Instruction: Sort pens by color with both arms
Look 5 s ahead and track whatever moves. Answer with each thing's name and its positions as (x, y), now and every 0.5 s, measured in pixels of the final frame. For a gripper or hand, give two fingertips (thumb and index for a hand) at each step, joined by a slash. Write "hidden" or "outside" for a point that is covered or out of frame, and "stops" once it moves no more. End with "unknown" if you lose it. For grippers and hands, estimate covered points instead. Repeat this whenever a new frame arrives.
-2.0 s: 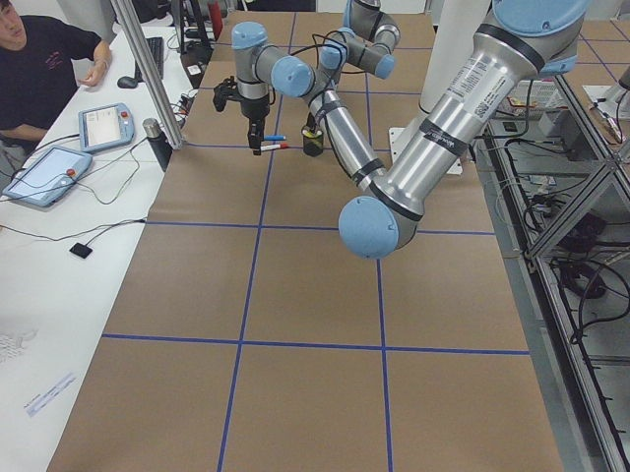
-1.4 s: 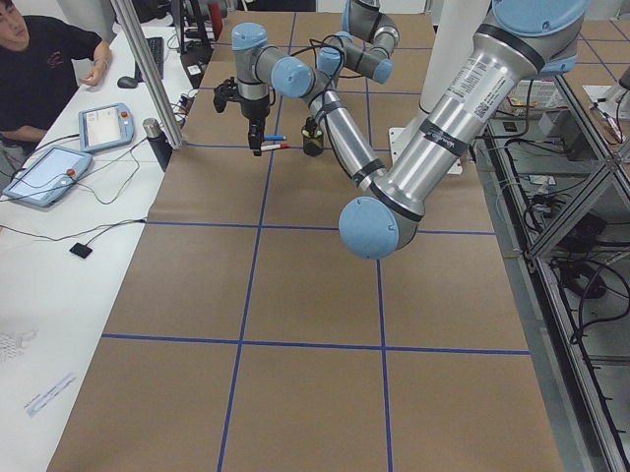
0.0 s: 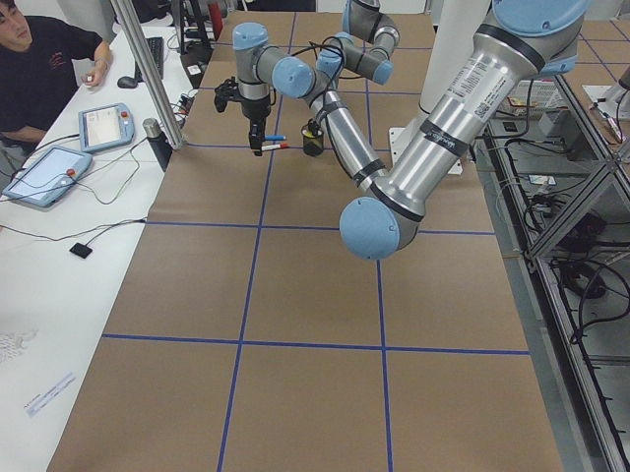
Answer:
green marker: (313, 138) (313, 137) (314, 136) (314, 136) (314, 134) (314, 132) hidden hidden (277, 122) (266, 128) (250, 137)
hand on the left: outside outside outside outside outside outside outside (57, 83)/(66, 84) (70, 87)/(79, 86) (75, 88)/(85, 87) (75, 88)/(85, 86)
hand on the right: (87, 75)/(82, 80) (87, 75)/(82, 80) (87, 75)/(82, 80) (87, 75)/(83, 80) (87, 75)/(83, 80) (87, 75)/(83, 80) (90, 78)/(91, 84) (96, 79)/(103, 85) (113, 69)/(124, 73) (114, 73)/(126, 76) (104, 86)/(114, 88)
robot's left gripper: (258, 156)/(261, 143) (259, 156)/(262, 143) (258, 156)/(261, 143) (258, 157)/(261, 144) (258, 157)/(261, 144) (258, 158)/(261, 145) (259, 158)/(262, 145) (262, 159)/(265, 146) (264, 159)/(267, 146) (267, 164)/(270, 151) (267, 164)/(270, 152)
robot's right gripper: (315, 136)/(324, 126) (317, 135)/(324, 127) (319, 136)/(326, 128) (320, 136)/(326, 130) (322, 134)/(325, 131) (324, 130)/(326, 127) (327, 112)/(330, 110) (318, 96)/(320, 94) (292, 108)/(293, 106) (269, 119)/(270, 117) (262, 133)/(263, 131)

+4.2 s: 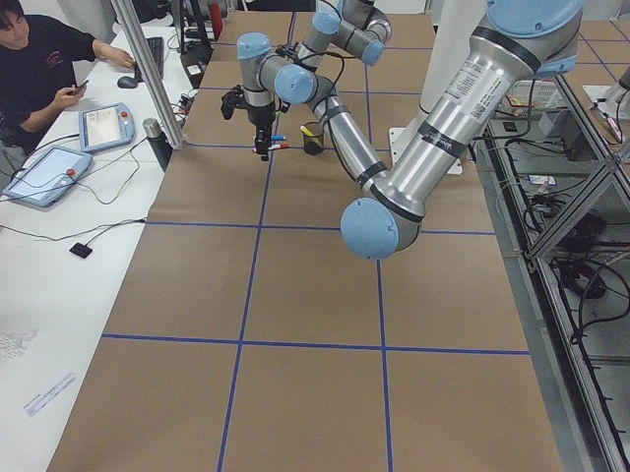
green marker: (277, 122) (257, 132) (253, 140) (259, 146) (263, 154) (267, 163) (271, 172) stops
hand on the left: (76, 88)/(86, 88) (75, 88)/(85, 87) (74, 88)/(84, 86) (74, 88)/(84, 86) (74, 90)/(83, 86) (73, 91)/(83, 87) (73, 92)/(83, 87) (74, 91)/(84, 91) (75, 90)/(85, 96) (81, 85)/(93, 94) (89, 81)/(100, 91)
hand on the right: (120, 65)/(134, 68) (109, 80)/(120, 82) (104, 86)/(114, 88) (102, 86)/(113, 88) (102, 87)/(113, 88) (102, 87)/(113, 88) (102, 87)/(113, 88) (102, 87)/(113, 88) (102, 87)/(113, 88) (105, 84)/(118, 86) (108, 81)/(122, 84)
robot's left gripper: (265, 161)/(269, 148) (267, 164)/(270, 151) (267, 165)/(270, 152) (267, 165)/(270, 152) (267, 161)/(270, 148) (269, 146)/(269, 133) (277, 129)/(274, 117) (281, 129)/(278, 118) (290, 131)/(286, 120) (293, 132)/(290, 122) (298, 132)/(295, 123)
robot's right gripper: (278, 115)/(280, 113) (263, 125)/(264, 123) (265, 137)/(266, 135) (272, 140)/(272, 137) (279, 123)/(279, 110) (292, 95)/(290, 83) (300, 86)/(295, 75) (302, 82)/(297, 71) stops

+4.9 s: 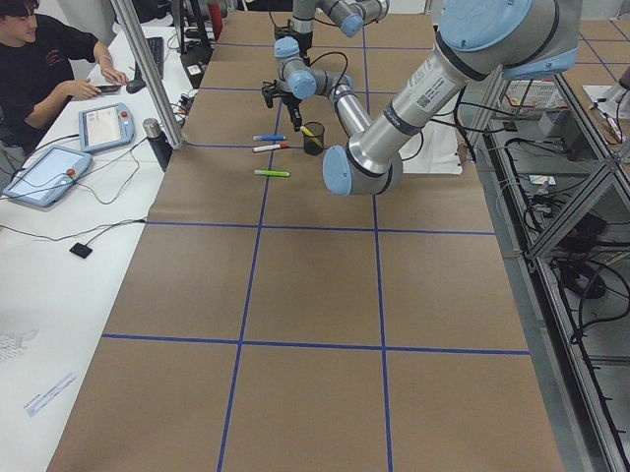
yellow marker: (312, 138) (312, 138) (312, 138) (312, 138) (314, 136) (321, 129) (308, 121) (279, 128) (246, 151) (246, 160) (254, 165)
robot's left gripper: (297, 131)/(294, 123) (300, 135)/(297, 127) (301, 134)/(298, 126) (302, 134)/(300, 127) (302, 132)/(300, 128) (307, 124)/(306, 121) (304, 114)/(304, 111) (265, 108)/(265, 105) (230, 141)/(231, 138) (224, 157)/(225, 154) (237, 164)/(238, 161)

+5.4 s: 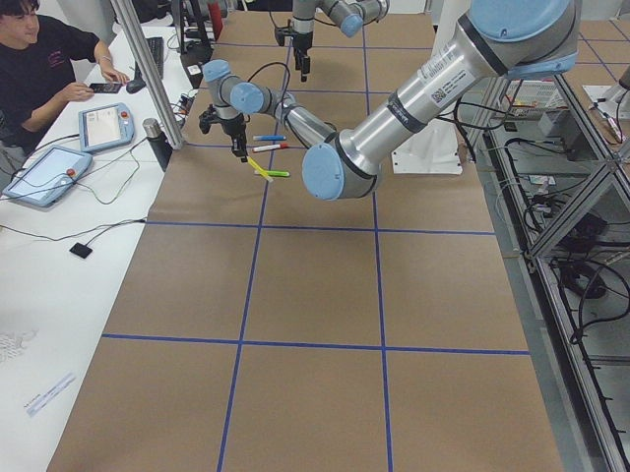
yellow marker: (259, 169) (262, 174) (266, 178) (269, 182) (269, 182) (269, 182) hidden hidden (269, 182) stops
robot's left gripper: (245, 163)/(245, 160) (258, 165)/(258, 162) (260, 165)/(261, 161) (256, 163)/(258, 153) (246, 158)/(250, 139) (221, 174)/(230, 152) (197, 203)/(213, 178) (176, 237)/(196, 210) (176, 271)/(197, 241) (189, 301)/(209, 269) (193, 310)/(212, 277)
robot's right gripper: (304, 82)/(298, 72) (304, 82)/(298, 72) (304, 82)/(299, 71) (303, 81)/(298, 70) (293, 67)/(289, 57) (277, 45)/(275, 35) (268, 25)/(264, 16) (268, 16)/(264, 7) (271, 15)/(267, 7) (274, 12)/(270, 3) (276, 13)/(273, 5)

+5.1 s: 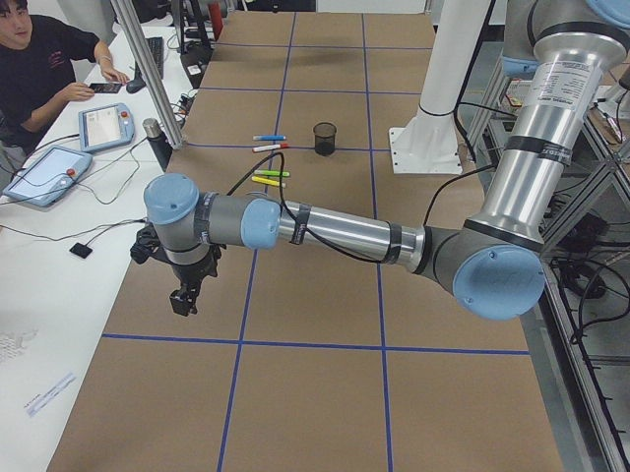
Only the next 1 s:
robot's right gripper: (276, 13)/(274, 5) (281, 13)/(279, 5) (289, 12)/(286, 4)

